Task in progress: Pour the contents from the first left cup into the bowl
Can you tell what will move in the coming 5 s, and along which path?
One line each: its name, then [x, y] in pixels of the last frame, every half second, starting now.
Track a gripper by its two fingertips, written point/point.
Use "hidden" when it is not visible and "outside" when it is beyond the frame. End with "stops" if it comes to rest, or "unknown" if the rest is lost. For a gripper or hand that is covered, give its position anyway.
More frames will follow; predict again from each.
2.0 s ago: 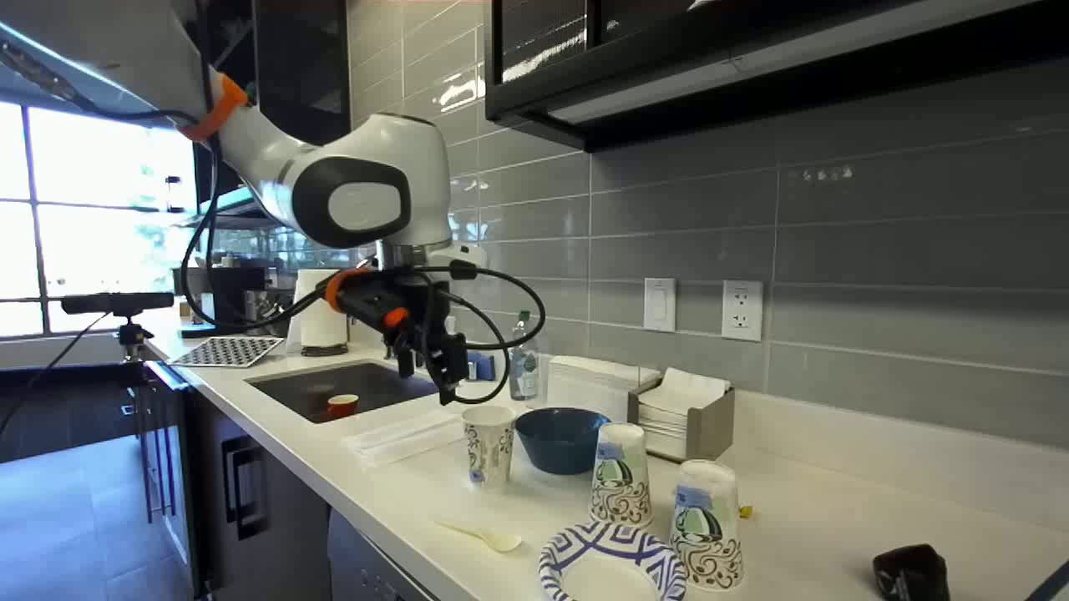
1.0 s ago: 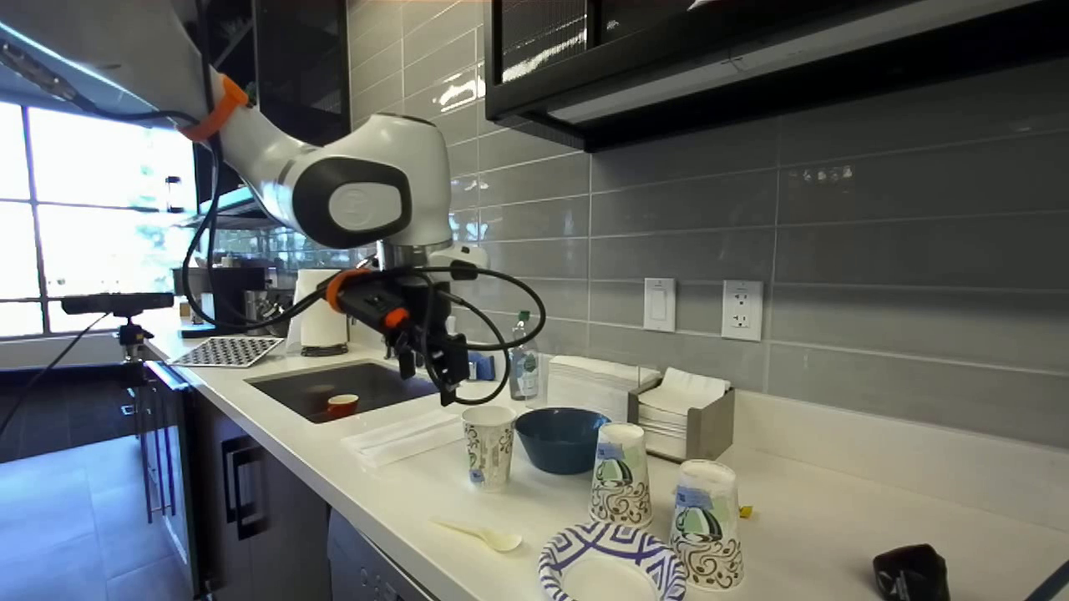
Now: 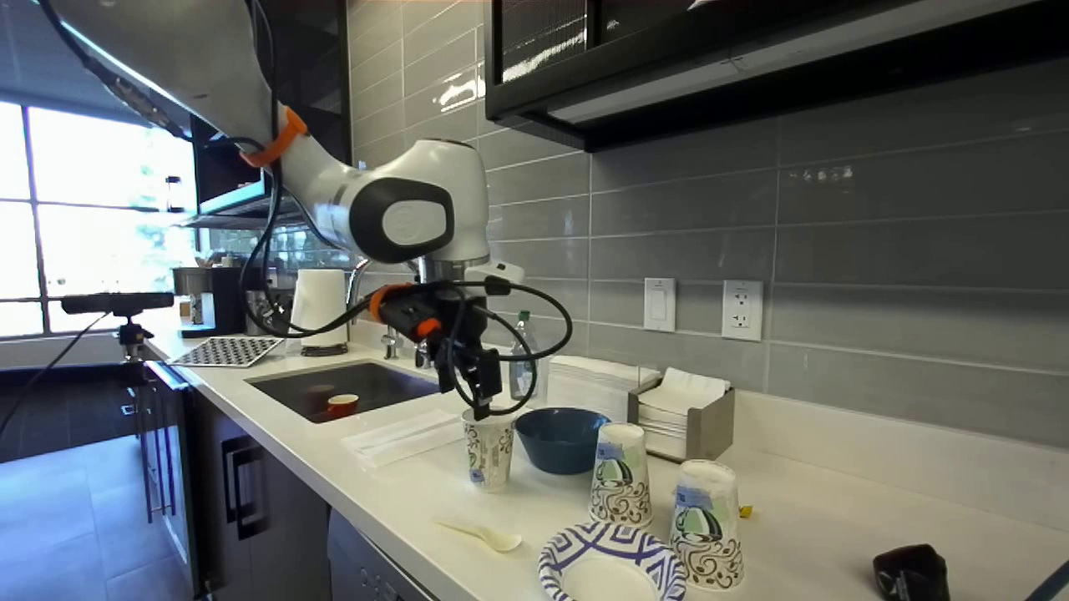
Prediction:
patterned paper cup: [488, 447] [488, 447] [488, 447] [488, 447] [488, 447] [487, 447] [486, 447] [482, 442] [476, 426] [481, 404] [497, 381]
gripper: [481, 416]/[448, 392] [499, 423]/[464, 402] [509, 426]/[474, 405] [514, 429]/[477, 410] [519, 429]/[482, 413] [513, 430]/[494, 421] [504, 427]/[503, 426] [499, 421]/[498, 421] [492, 397]/[491, 397] [491, 392]/[490, 392] [504, 356]/[503, 356]

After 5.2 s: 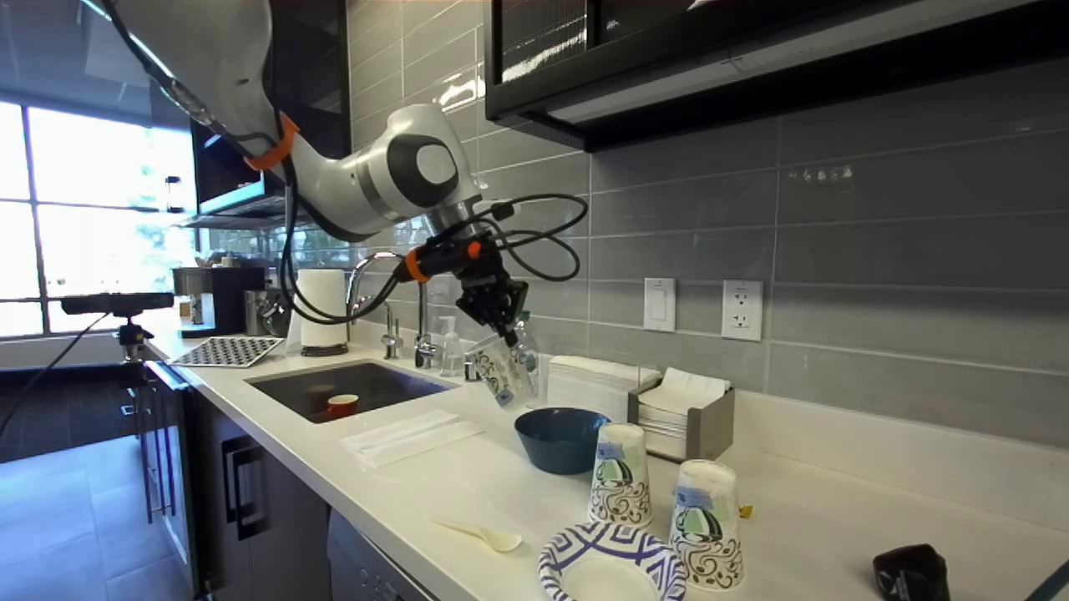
patterned paper cup: [503, 372] [529, 364] [534, 365] [532, 367] [543, 366] [559, 366] [570, 366] [570, 358] stops
gripper: [513, 343]/[511, 343] [536, 332]/[534, 332] [539, 335]/[538, 335] [533, 335]/[532, 336] [539, 333]/[538, 334] [551, 333]/[550, 334] [557, 333]/[556, 334] [554, 325]/[553, 326] stops

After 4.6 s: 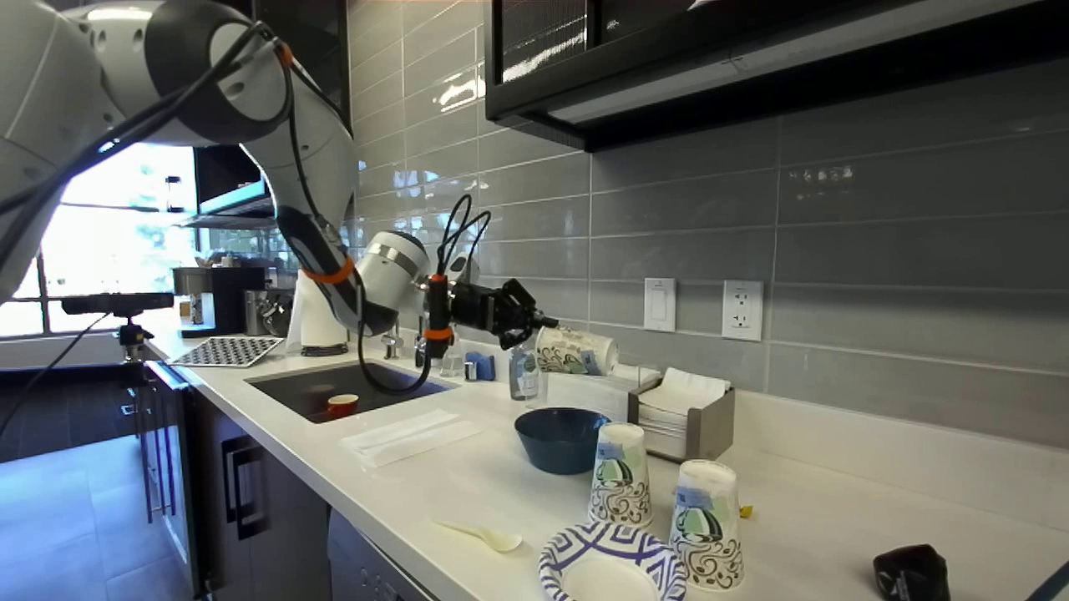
patterned paper cup: [575, 352] [570, 353] [567, 350] [570, 337] [571, 330] [571, 323] [570, 313] [568, 303] [566, 308] [554, 329] [545, 344]
gripper: [554, 323]/[554, 325] [546, 331]/[546, 332] [543, 324]/[543, 326] [544, 314]/[544, 316] [544, 311]/[545, 312] [544, 307]/[545, 309] [542, 293]/[542, 295] [539, 288]/[539, 290] [540, 288]/[541, 289] [536, 300]/[536, 302] [529, 310]/[529, 312]

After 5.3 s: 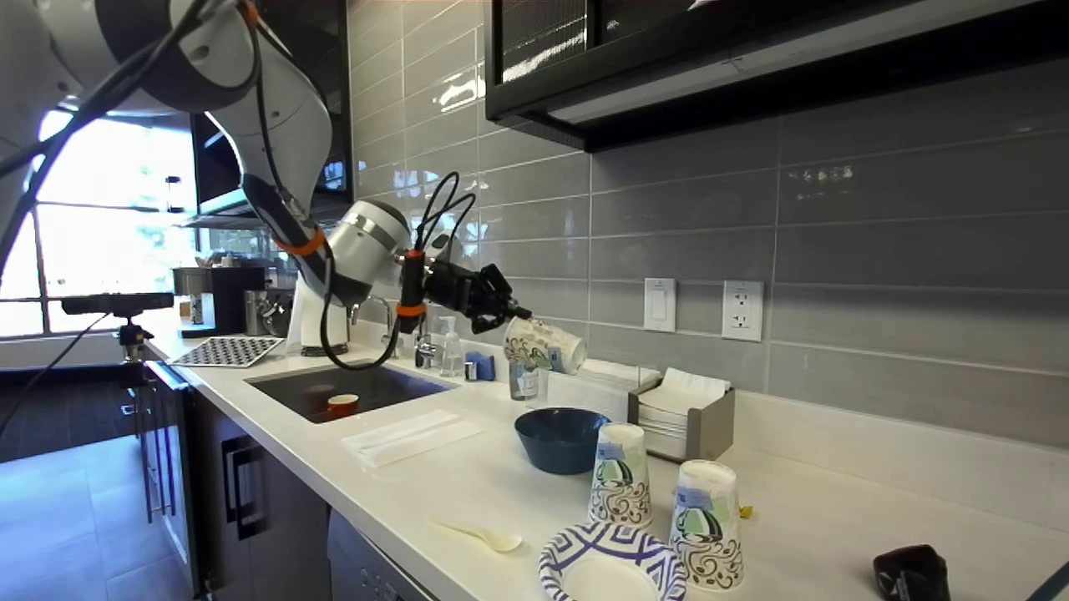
patterned paper cup: [543, 347] [529, 358] [522, 384] [513, 399] [504, 413] [495, 426] [484, 430] [474, 433] [466, 437] stops
gripper: [528, 314]/[527, 316] [519, 323]/[518, 324] [518, 345]/[517, 346] [515, 368]/[514, 369] [500, 387]/[500, 388] [498, 393]/[497, 393] [489, 392]/[489, 392] [478, 402]/[478, 402] [473, 413]/[472, 413] [471, 419]/[469, 417] [477, 421]/[464, 409]

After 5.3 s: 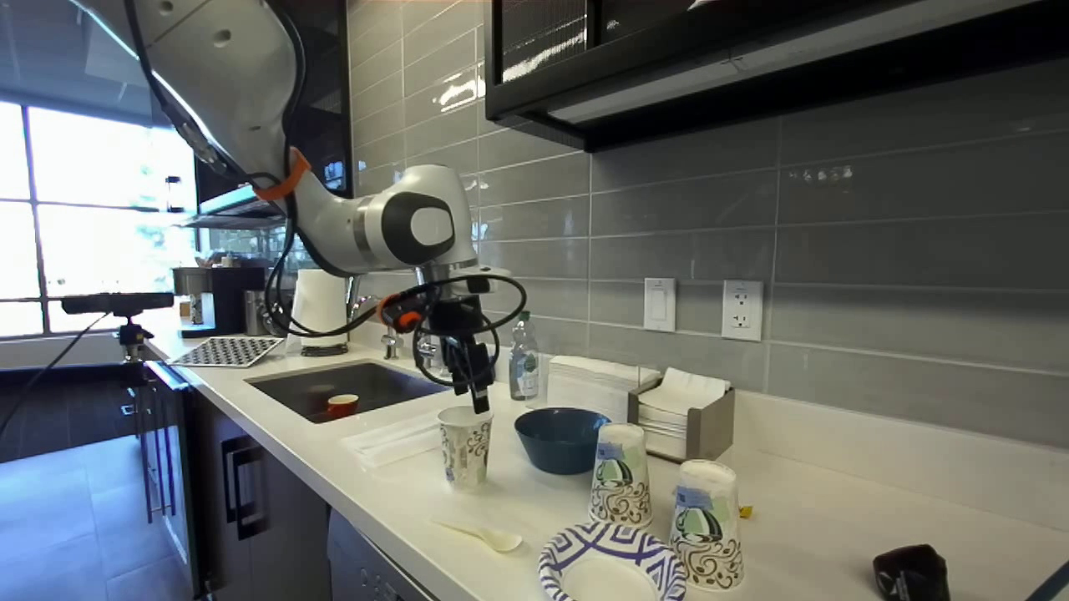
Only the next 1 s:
gripper: [482, 410]/[463, 394] [478, 379]/[459, 366] [450, 312]/[431, 311]

